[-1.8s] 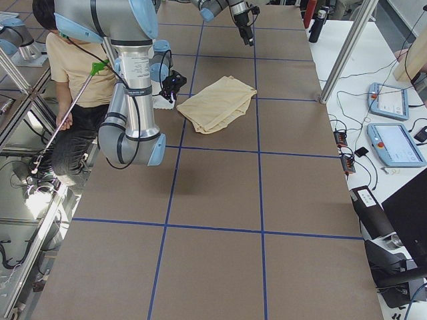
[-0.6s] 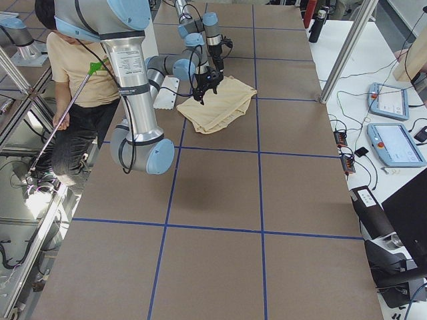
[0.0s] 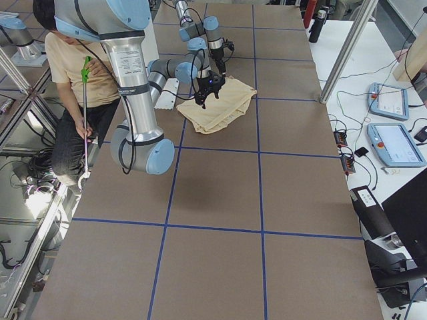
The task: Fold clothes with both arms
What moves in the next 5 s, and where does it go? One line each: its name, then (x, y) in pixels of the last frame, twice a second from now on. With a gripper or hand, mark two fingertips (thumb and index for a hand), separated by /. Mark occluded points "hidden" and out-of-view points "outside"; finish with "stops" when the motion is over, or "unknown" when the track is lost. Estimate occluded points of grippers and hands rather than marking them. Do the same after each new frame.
pale yellow shirt: (218, 105) (218, 103) (219, 102) (222, 99) (233, 93) (244, 87) stops
green-handled reacher stick: (85, 120) (88, 123) (91, 125) (93, 128) (93, 128) stops
hand on the left: (87, 132)/(85, 139) (81, 112)/(80, 118) (74, 93)/(74, 98) (69, 75)/(70, 79) (69, 61)/(70, 65) (69, 48)/(71, 51) (70, 48)/(73, 51) stops
hand on the right: (89, 63)/(86, 69) (87, 74)/(83, 80) (84, 85)/(80, 90) (81, 94)/(78, 99) (81, 94)/(77, 98) (80, 95)/(77, 98) (78, 98)/(75, 102) (77, 101)/(74, 107) (77, 103)/(74, 110) stops
robot's left gripper: (222, 75)/(224, 78) (223, 77)/(225, 80) (225, 78)/(226, 79) (234, 71)/(234, 71) (256, 66)/(256, 66) (272, 68)/(272, 68) (276, 63)/(277, 65) (270, 55)/(271, 59) stops
robot's right gripper: (217, 99)/(205, 109) (217, 101)/(205, 111) (217, 102)/(205, 111) (217, 103)/(205, 112) (217, 102)/(206, 111) (220, 94)/(209, 103) (221, 88)/(210, 98) (214, 86)/(203, 95) stops

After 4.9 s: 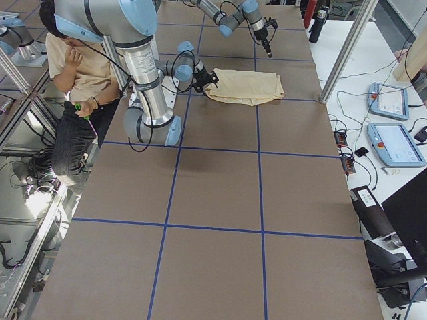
hand on the left: (71, 47)/(75, 50) (72, 46)/(77, 49) (74, 46)/(79, 47) (75, 52)/(80, 54) (75, 86)/(77, 90) (76, 104)/(77, 109) (79, 107)/(80, 113) (81, 109)/(80, 115) stops
robot's left gripper: (269, 54)/(271, 58) (269, 54)/(271, 58) (269, 54)/(271, 58) (269, 54)/(271, 57) (268, 53)/(270, 56) (256, 51)/(259, 52) (224, 57)/(230, 57) (211, 64)/(219, 63) (209, 66)/(216, 65) (207, 73)/(213, 73) (206, 75)/(211, 75)
robot's right gripper: (217, 88)/(206, 95) (216, 90)/(205, 96) (214, 92)/(207, 96) (211, 94)/(211, 94) (210, 93)/(210, 93) (206, 93)/(205, 93) (203, 93)/(203, 94) stops

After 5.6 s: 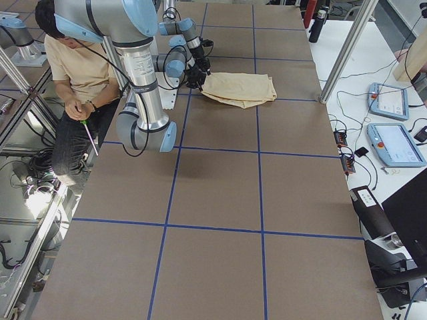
pale yellow shirt: (239, 89) (237, 89) (236, 89) (235, 89) (234, 89) (234, 88) (237, 87) (240, 86) (242, 86) (245, 86) (248, 85)
robot's left gripper: (206, 75)/(210, 75) (207, 75)/(208, 75) (201, 69)/(201, 69) (196, 61)/(196, 61) (209, 57)/(209, 57) (227, 61)/(227, 61) (241, 62)/(241, 62) (249, 65)/(249, 65) (256, 69)/(256, 69) (268, 67)/(270, 67) (270, 61)/(277, 61)
robot's right gripper: (202, 91)/(201, 91) (202, 90)/(201, 91) (199, 88)/(198, 89) (198, 80)/(198, 80) (216, 79)/(216, 80) (230, 78)/(230, 79) (242, 81)/(242, 82) (252, 83)/(251, 83) (259, 86)/(258, 86) (275, 84)/(270, 88) (284, 80)/(272, 89)

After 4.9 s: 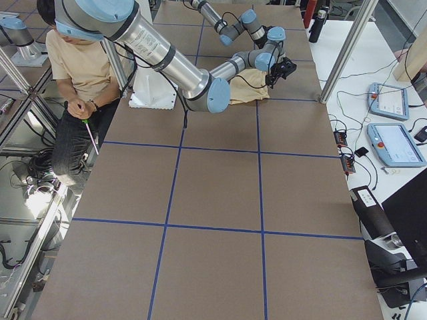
robot's left gripper: (271, 62)/(277, 62) (270, 55)/(276, 56) (268, 32)/(268, 36) (263, 8)/(260, 13) outside outside outside outside outside stops
robot's right gripper: (283, 80)/(272, 88) (286, 87)/(275, 97) (285, 106)/(276, 119) (272, 136)/(266, 152) (249, 171)/(246, 191) (235, 184)/(234, 206) (227, 184)/(226, 206) (223, 187)/(222, 209) stops

